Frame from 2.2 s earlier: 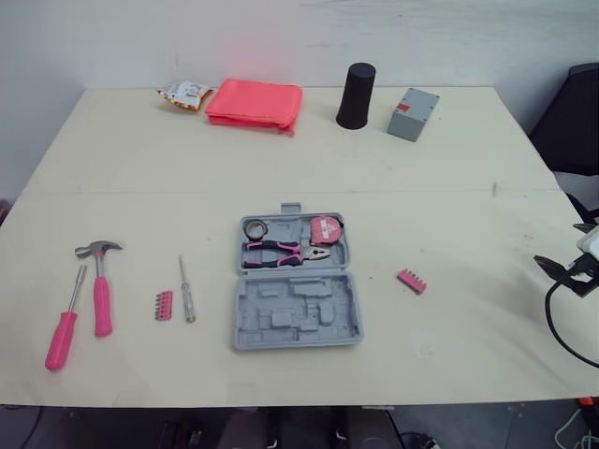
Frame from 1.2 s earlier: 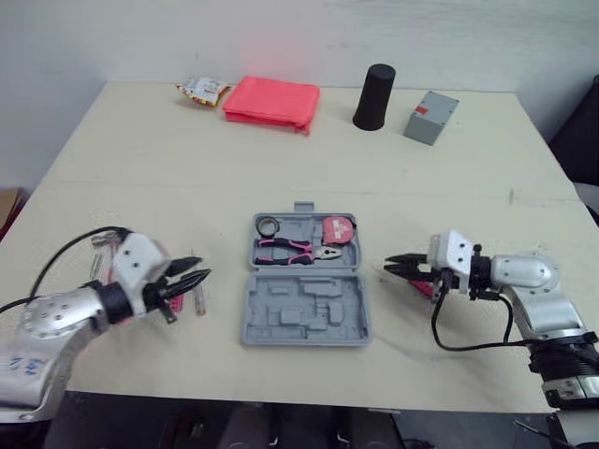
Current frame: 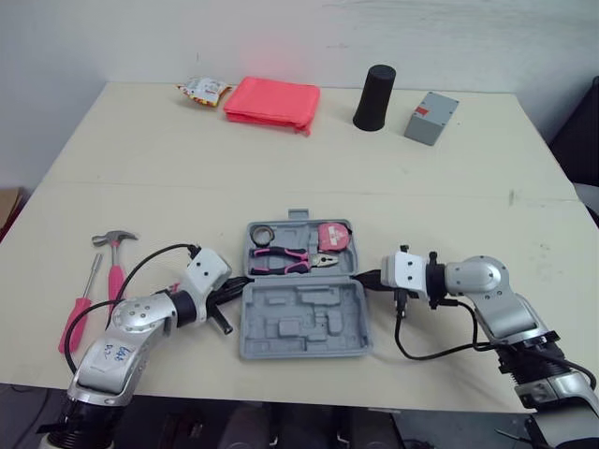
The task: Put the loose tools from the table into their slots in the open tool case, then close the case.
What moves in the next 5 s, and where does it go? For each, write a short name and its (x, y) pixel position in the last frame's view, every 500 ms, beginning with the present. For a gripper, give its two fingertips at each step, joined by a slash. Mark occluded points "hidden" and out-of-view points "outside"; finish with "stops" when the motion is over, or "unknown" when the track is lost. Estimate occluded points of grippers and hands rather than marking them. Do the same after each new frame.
gray tool case: (303, 290) (304, 294) (304, 298) (303, 301) (301, 303) (307, 301) (306, 301) stops
clear tester screwdriver: hidden hidden hidden (198, 286) (195, 289) (203, 283) (201, 284) (200, 285) (232, 282) (270, 282) (291, 297)
left gripper: (251, 278)/(255, 280) (154, 284)/(161, 291) (58, 291)/(67, 303) (16, 285)/(39, 301) (54, 262)/(109, 279) (166, 280)/(214, 283) (185, 282)/(233, 279) (197, 286)/(219, 283) (229, 281)/(238, 285) (265, 279)/(268, 288) (287, 294)/(290, 301)
right gripper: (352, 276)/(350, 278) (404, 263)/(396, 280) (457, 251)/(442, 283) (471, 237)/(453, 279) (426, 222)/(410, 267) (389, 238)/(384, 290) (381, 232)/(376, 285) (375, 230)/(371, 284) (386, 238)/(383, 291) (396, 248)/(394, 301) (392, 253)/(389, 308)

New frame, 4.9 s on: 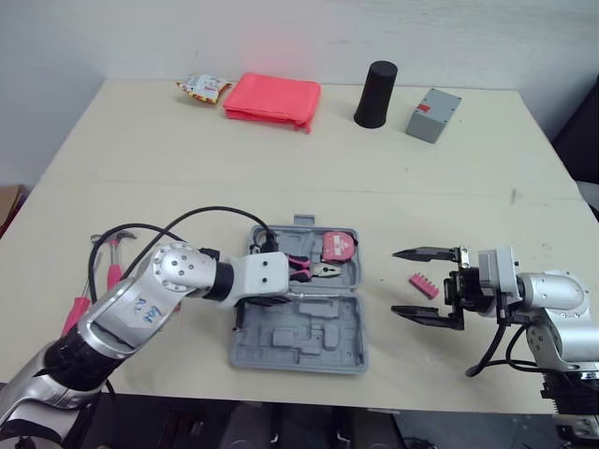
clear tester screwdriver: (292, 296) (289, 300) (290, 299) (289, 297) (288, 296) (289, 294) (291, 294) (292, 294) (287, 298) (282, 299) (278, 299)
pink-handled hammer: (114, 273) (114, 273) (118, 270) (118, 270) (118, 270) (117, 271) (120, 269) (122, 270) (115, 278) (106, 283) (101, 285)
pink bit holder: (174, 298) hidden hidden hidden (178, 294) (177, 295) (180, 294) (183, 293) hidden (167, 306) (163, 307)
pink bit holder: (424, 285) (423, 285) (426, 286) (426, 285) (425, 286) (424, 285) (426, 285) (427, 286) (421, 287) (415, 285) (411, 282)
left gripper: (287, 293)/(291, 300) (285, 297)/(287, 305) (281, 293)/(284, 308) (291, 280)/(293, 287) (295, 291)/(297, 295) (297, 295)/(299, 298) (295, 286)/(297, 289) (292, 283)/(294, 287) (266, 269)/(266, 275) (165, 259)/(179, 271) outside
right gripper: (392, 254)/(390, 309) (389, 249)/(385, 303) (389, 249)/(384, 303) (389, 253)/(386, 307) (393, 260)/(389, 313) (396, 267)/(391, 319) (396, 266)/(391, 318) (400, 262)/(393, 313) (413, 251)/(404, 300) (510, 249)/(485, 289) (526, 248)/(495, 284)

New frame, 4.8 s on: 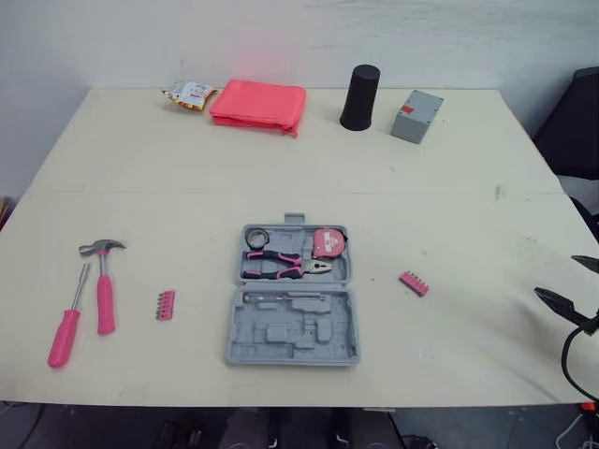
pink-handled hammer: (104, 283) (96, 288) (99, 286) (101, 285) (99, 267) (207, 277) (293, 314) stops
left gripper: outside (0, 290)/(42, 300) (63, 276)/(114, 281) (83, 284)/(133, 284) (89, 273)/(118, 271) (192, 278)/(197, 291) (282, 305)/(279, 325) (282, 301)/(282, 322) (291, 290)/(288, 316) (305, 287)/(305, 294) (304, 298)/(304, 303)
right gripper: (571, 257)/(533, 289) (459, 233)/(438, 276) (392, 225)/(383, 277) (384, 230)/(377, 283) (383, 230)/(376, 286) (402, 243)/(395, 299) (422, 276)/(418, 330) (433, 293)/(428, 346) (428, 288)/(423, 340) (422, 278)/(416, 330) (421, 278)/(416, 330)

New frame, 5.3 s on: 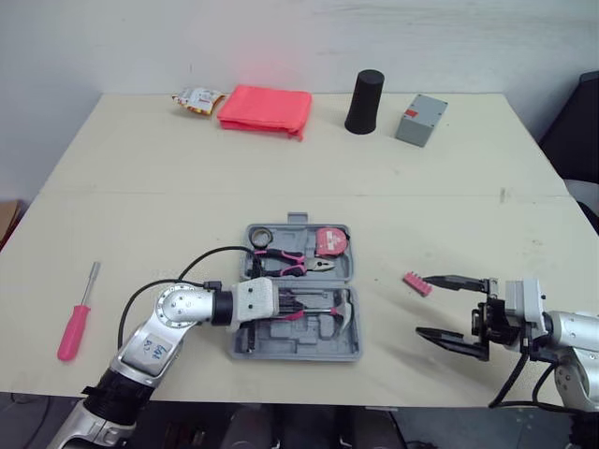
gray tool case: (297, 294) (296, 296) (288, 297) (284, 297) (284, 297) (284, 297) (284, 297) (285, 296) stops
clear tester screwdriver: (284, 296) (282, 298) (275, 299) stops
pink-handled hammer: (296, 311) (295, 314) (287, 315) stops
pink bit holder: hidden hidden (155, 313) (155, 314) (155, 314) (154, 314) (154, 315) (158, 313) (181, 297) (216, 277) (229, 303)
pink bit holder: (417, 283) (415, 285) (407, 282) (403, 280) (404, 280) (404, 279) (403, 278) (405, 279) stops
left gripper: (304, 305)/(304, 309) (306, 308)/(306, 313) (193, 273)/(213, 292) (108, 262)/(148, 286) (94, 283)/(141, 299) (80, 304)/(135, 312) (126, 313)/(177, 312) (145, 313)/(181, 310) (174, 297)/(189, 300) (210, 274)/(222, 285) (225, 299)/(232, 312)
right gripper: (421, 279)/(416, 329) (418, 276)/(411, 325) (466, 269)/(450, 314) (478, 260)/(459, 304) (442, 250)/(428, 298) (405, 240)/(397, 291) (383, 235)/(379, 288) (378, 234)/(375, 288) (382, 231)/(378, 285) (391, 238)/(387, 291) (391, 255)/(390, 310)

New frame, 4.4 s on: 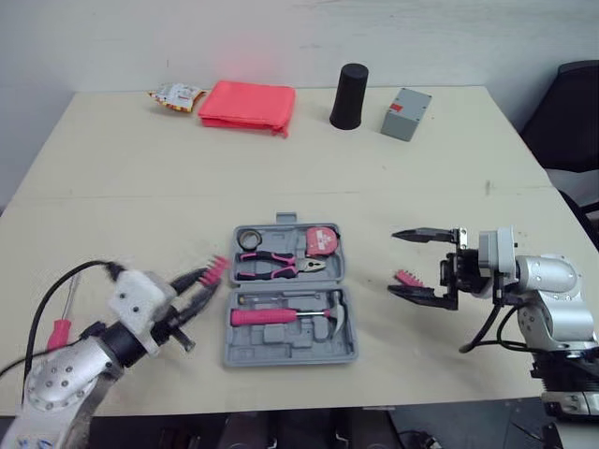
pink bit holder: (213, 271) (227, 297) (240, 324) (245, 334) (247, 333) (247, 332) (246, 333) stops
left gripper: (207, 268)/(220, 280) (222, 294)/(230, 307) (237, 319)/(239, 334) (244, 314)/(244, 340) (245, 312)/(243, 333) (246, 329)/(245, 334) outside outside outside outside (178, 269)/(207, 315)
right gripper: (391, 235)/(387, 287) (391, 252)/(390, 306) (390, 268)/(393, 325) (390, 278)/(395, 336) (390, 282)/(395, 340) (391, 287)/(396, 345) (434, 287)/(427, 337) (504, 282)/(480, 319) (546, 274)/(510, 301) (468, 255)/(441, 286) (416, 260)/(397, 291)

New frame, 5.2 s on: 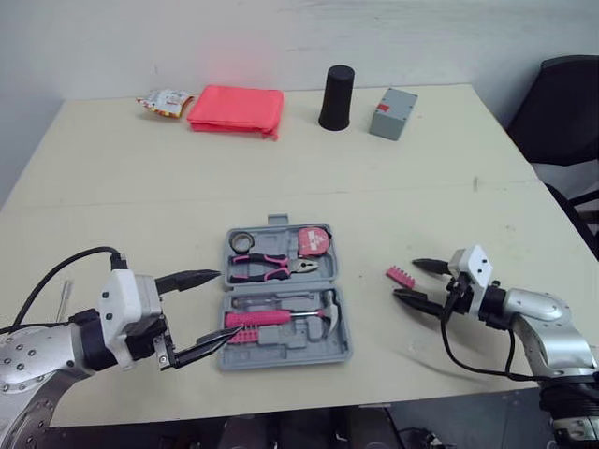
pink bit holder: (401, 277) (399, 272) (368, 283) (312, 316) (294, 331) (291, 332) (291, 333) stops
left gripper: (222, 273)/(244, 326) (225, 276)/(245, 333) (225, 290)/(239, 350) (220, 313)/(230, 373) (217, 321)/(231, 381) (212, 324)/(227, 383) (209, 323)/(225, 381) (208, 317)/(225, 374) (208, 305)/(227, 359) (206, 302)/(225, 355) (124, 295)/(157, 336)
right gripper: (411, 261)/(392, 292) (405, 263)/(394, 282) (370, 276)/(367, 292) (313, 304)/(314, 324) (297, 319)/(298, 338) (294, 321)/(294, 340) (298, 309)/(301, 340) (300, 304)/(303, 333) (295, 318)/(297, 323) (293, 327)/(295, 331) (339, 292)/(339, 306)

